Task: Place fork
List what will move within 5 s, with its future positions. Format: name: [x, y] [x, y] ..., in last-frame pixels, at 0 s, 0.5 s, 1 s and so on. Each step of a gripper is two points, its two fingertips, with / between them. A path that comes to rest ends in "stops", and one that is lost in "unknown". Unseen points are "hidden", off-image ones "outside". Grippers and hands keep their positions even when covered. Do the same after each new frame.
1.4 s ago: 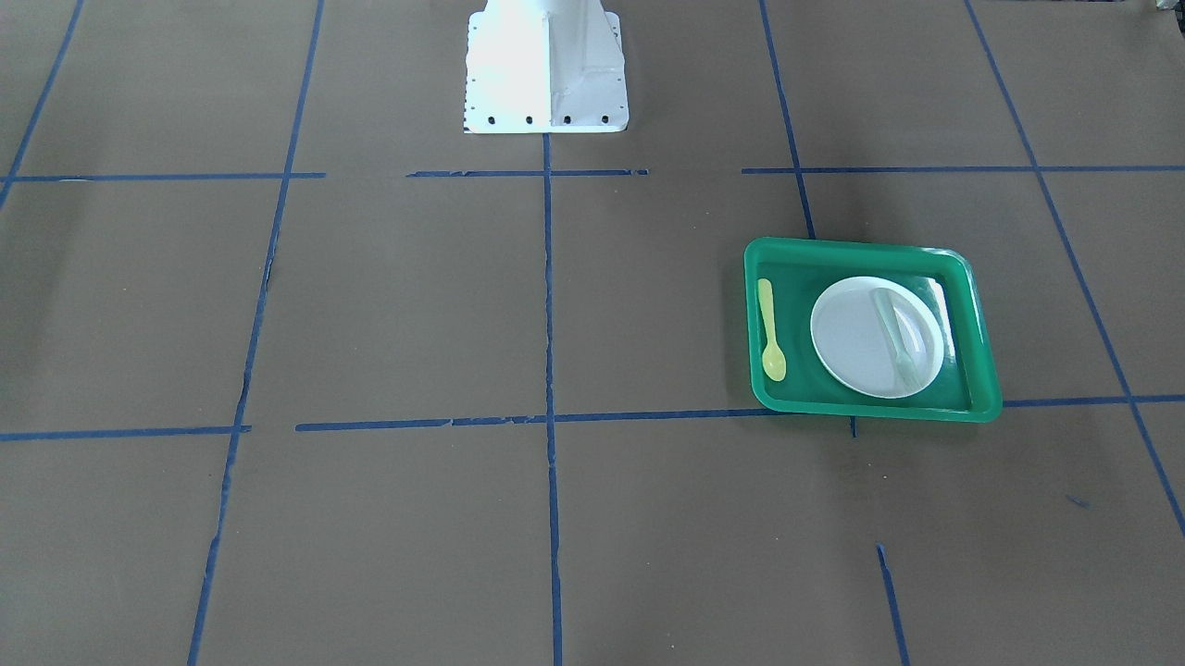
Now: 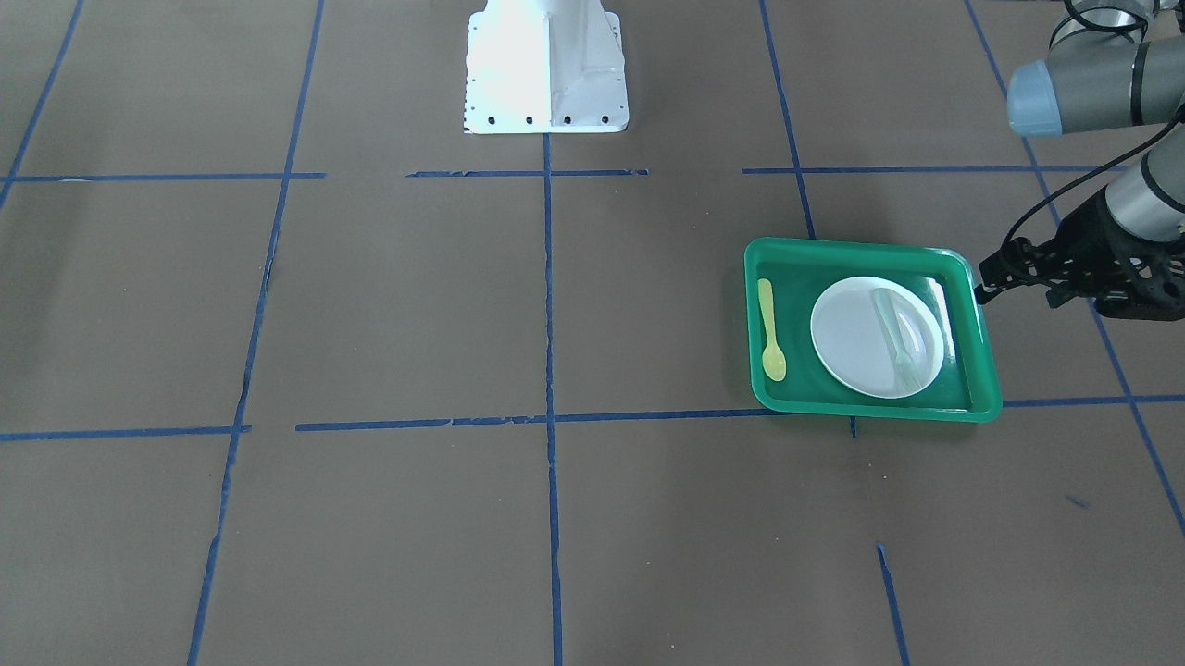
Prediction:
pale plastic fork: [894, 337] [894, 337] [894, 337] [908, 339] [927, 341] [945, 344] [962, 340] [979, 336] [968, 341] [955, 348] [955, 348]
robot's left gripper: [1047, 302]/[981, 297] [955, 330]/[896, 329] [922, 342]/[867, 343] [908, 345]/[874, 345] [895, 345]/[886, 345] [935, 346]/[925, 346] [978, 342]/[968, 342] [983, 338]/[973, 338] [982, 337]/[967, 337] [1014, 329]/[951, 323] [1134, 306]/[1057, 293]

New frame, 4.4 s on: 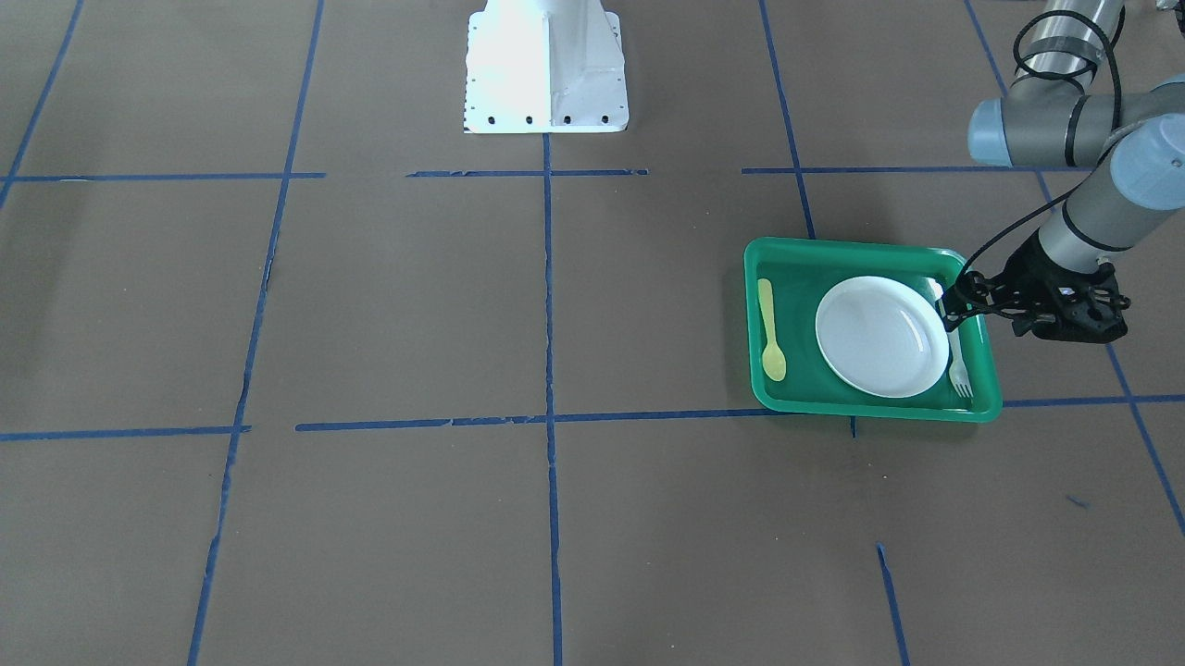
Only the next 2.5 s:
robot's left gripper: [1010, 332]/[949, 327] [1108, 309]/[1034, 297] outside outside outside outside

